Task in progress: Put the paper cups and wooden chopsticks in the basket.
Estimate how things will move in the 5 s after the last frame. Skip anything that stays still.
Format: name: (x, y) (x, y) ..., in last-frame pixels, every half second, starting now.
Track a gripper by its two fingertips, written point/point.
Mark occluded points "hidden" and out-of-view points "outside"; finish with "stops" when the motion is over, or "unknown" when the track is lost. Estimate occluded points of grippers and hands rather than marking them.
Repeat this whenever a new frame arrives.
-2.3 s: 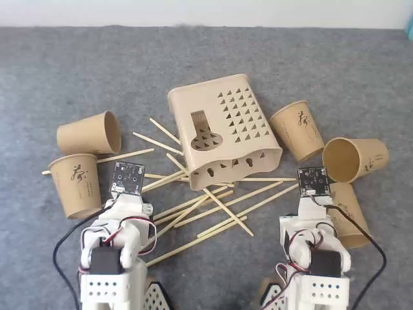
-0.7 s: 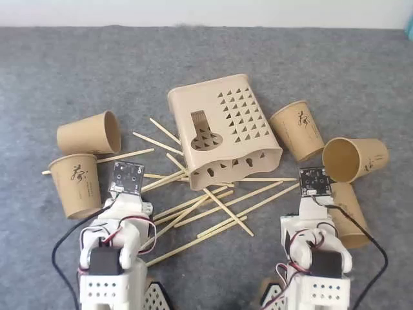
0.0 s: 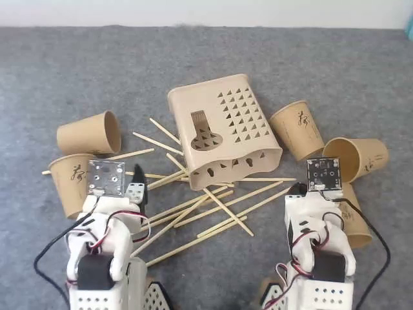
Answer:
beige plastic basket: (223, 131) (223, 131) (223, 130) (223, 126) (221, 123) (224, 107) (219, 96) (210, 97) (209, 97) (213, 95) (213, 92)
left gripper: (134, 165)/(138, 165) (162, 166)/(191, 173) (184, 171)/(213, 182) (180, 149)/(196, 157) (171, 129)/(181, 133) (174, 101)/(181, 102) (169, 87)/(175, 88) (160, 86)/(166, 87) (159, 83)/(164, 84) (162, 79)/(169, 80) (162, 67)/(182, 66)
right gripper: (297, 184)/(301, 184) (311, 183)/(315, 183) stops

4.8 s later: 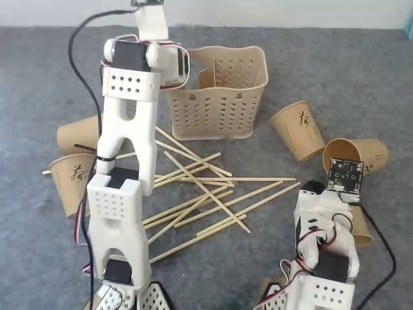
brown paper cup: (349, 215) (349, 215) (349, 215) (349, 215) (344, 216) (344, 216) (339, 215) (330, 208) (344, 198) (349, 176) (325, 127)
left gripper: (164, 74)/(171, 75) (159, 57)/(198, 52) (134, 87)/(180, 79) (103, 136)/(140, 129) (102, 162)/(137, 157) (103, 166)/(138, 161) (104, 166)/(138, 161) (108, 167)/(143, 162) (109, 167)/(143, 162) (110, 167)/(144, 161) (107, 166)/(140, 156)
right gripper: (311, 181)/(316, 181) (312, 182)/(316, 182) (311, 189)/(316, 189) (331, 203)/(355, 200) (353, 229)/(379, 220) (365, 242)/(400, 230) (352, 235)/(386, 223) (329, 227)/(358, 216) (342, 211)/(374, 198) (355, 183)/(376, 175) (345, 135)/(353, 135)

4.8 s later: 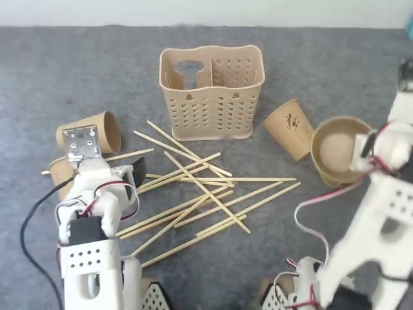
brown paper cup: (343, 150) (299, 94) (275, 80) (257, 77) (239, 74) (235, 74) stops
brown paper cup: (77, 185) (77, 185) (77, 185) (77, 185) (77, 185) (77, 185) (77, 185) (77, 185) (78, 186) (80, 197) (81, 214)
left gripper: (110, 167)/(143, 158) (104, 164)/(136, 153) (103, 164)/(134, 152) (103, 164)/(134, 152) (103, 163)/(134, 152) (84, 157)/(116, 145) (60, 149)/(93, 137) (39, 142)/(68, 130) (46, 151)/(65, 142) (64, 170)/(74, 165) (70, 188)/(77, 186)
right gripper: (364, 155)/(371, 155) (318, 104)/(325, 104) (297, 88)/(310, 88) (283, 81)/(302, 80) (269, 74)/(295, 73) (289, 108)/(315, 108) (318, 152)/(343, 155) (325, 182)/(347, 185) (321, 192)/(342, 195) stops

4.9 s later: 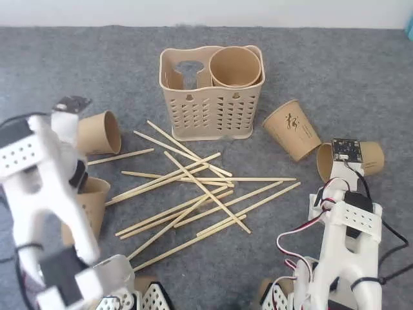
brown paper cup: (83, 212) (75, 224) (68, 237) (68, 237) (69, 236) (76, 228) (92, 193) (112, 141) (165, 92) (202, 66) (222, 55)
left gripper: (73, 185)/(80, 183) (60, 203)/(67, 201) (46, 222)/(54, 220) (42, 223)/(61, 220) (39, 219)/(63, 215) (48, 214)/(61, 211) (67, 186)/(74, 185) (90, 143)/(96, 141) (136, 106)/(142, 104) (171, 81)/(177, 79) (196, 64)/(202, 62)

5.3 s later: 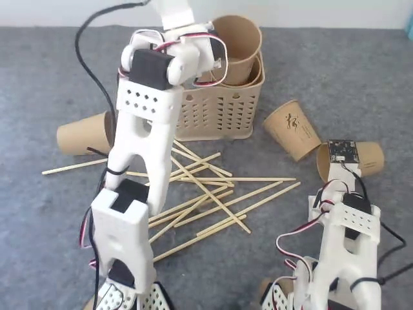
brown paper cup: (235, 49) (236, 69) stops
brown paper cup: (350, 161) (350, 161) (350, 161) (350, 161) (350, 161) (350, 158) (355, 144) (367, 133) (333, 87) (276, 38) (243, 46)
left gripper: (210, 54)/(216, 52) (173, 43)/(210, 24) (103, 107)/(136, 80) (95, 169)/(120, 152) (93, 168)/(116, 151) (92, 168)/(115, 151) (92, 167)/(114, 150) (92, 167)/(114, 150) (92, 167)/(115, 150) stops
right gripper: (319, 192)/(340, 195) (319, 192)/(340, 195) (330, 191)/(352, 194) (336, 176)/(358, 180) (333, 166)/(355, 168) (337, 161)/(353, 163) (369, 150)/(375, 152) (385, 130)/(391, 133) (353, 88)/(359, 91) (297, 49)/(303, 51) (262, 52)/(270, 54)

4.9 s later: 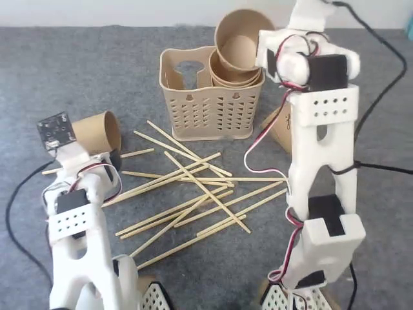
brown paper cup: (245, 43) (235, 58) (235, 62) stops
brown paper cup: (90, 134) (90, 134) (90, 134) (90, 134) (90, 134) (90, 134) (71, 131) (47, 126) (28, 123) stops
left gripper: (94, 166)/(118, 150) (94, 166)/(118, 150) (94, 158)/(119, 143) (90, 152)/(114, 138) (98, 139)/(121, 133) (105, 134)/(124, 132) (80, 130)/(94, 128) (46, 125)/(57, 123) (20, 122)/(29, 119) (24, 125)/(40, 118) (28, 127)/(51, 117)
right gripper: (265, 50)/(270, 52) (253, 61)/(267, 61) (290, 84)/(316, 86) (297, 141)/(323, 142) (290, 175)/(313, 174) (289, 181)/(311, 179) stops

